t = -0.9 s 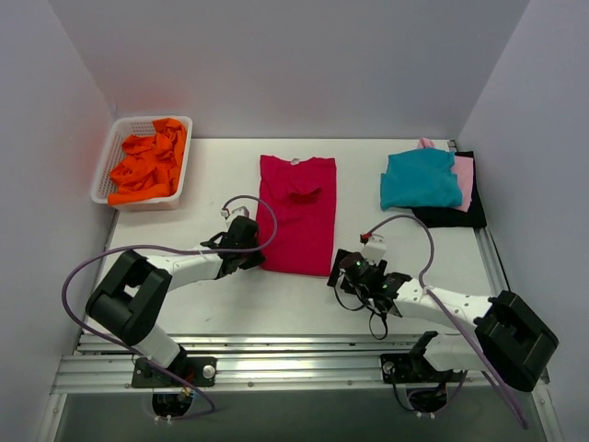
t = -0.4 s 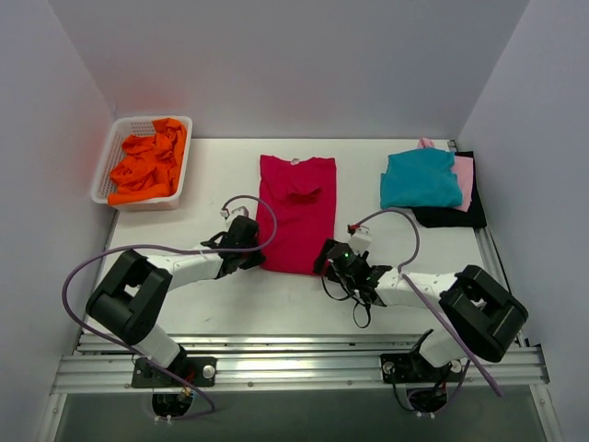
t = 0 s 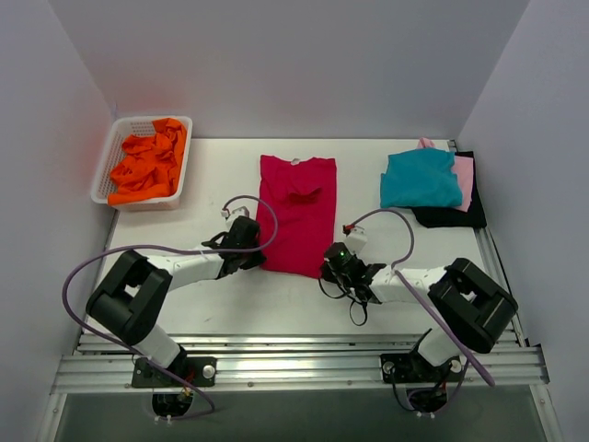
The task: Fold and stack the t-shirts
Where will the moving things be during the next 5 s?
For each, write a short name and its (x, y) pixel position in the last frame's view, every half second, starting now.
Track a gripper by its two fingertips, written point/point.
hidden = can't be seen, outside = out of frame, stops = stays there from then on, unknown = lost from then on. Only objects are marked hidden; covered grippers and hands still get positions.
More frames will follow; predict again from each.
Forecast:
crimson t-shirt: (296, 215) (286, 239) (280, 233) (275, 231) (276, 226) (277, 224) (277, 224) (274, 223) (313, 190) (381, 176) (420, 184)
teal t-shirt: (421, 180) (421, 180) (421, 180) (421, 180) (421, 180) (421, 180) (421, 180) (421, 180) (421, 180) (423, 182) (436, 190)
left gripper: (262, 262)/(265, 258) (259, 284)/(261, 279) (244, 261)/(246, 256) (235, 230)/(240, 223) (223, 194)/(241, 179) (218, 175)/(242, 158) (221, 195)/(244, 180) (222, 200)/(245, 185) (224, 206)/(245, 192) stops
right gripper: (321, 274)/(325, 268) (332, 280)/(334, 273) (313, 245)/(314, 239) (309, 218)/(312, 214) (319, 188)/(333, 192) (316, 192)/(335, 201) (306, 218)/(322, 222) (302, 215)/(309, 214) (334, 171)/(338, 172) (405, 157)/(409, 160) (449, 165)/(453, 169)

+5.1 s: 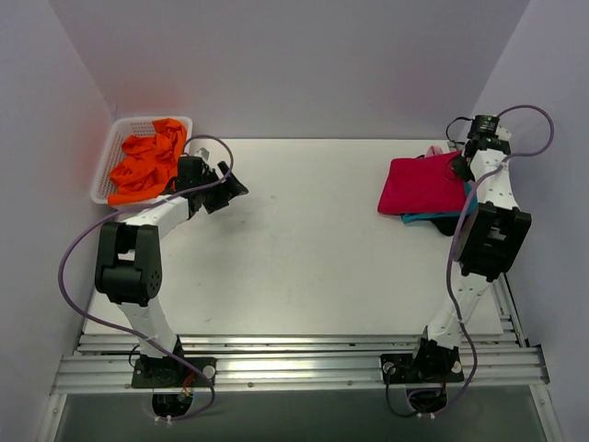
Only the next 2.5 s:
crimson t-shirt: (423, 186) (436, 191) stops
left gripper: (227, 205)/(248, 192) (229, 204)/(249, 192) (229, 204)/(249, 193) (228, 205)/(249, 193) (222, 199)/(244, 186) (215, 211)/(235, 195)
right gripper: (453, 166)/(456, 169) (465, 183)/(468, 187) (458, 183)/(469, 194) (467, 164)/(494, 179) (418, 176)/(460, 194) (381, 204)/(427, 220)

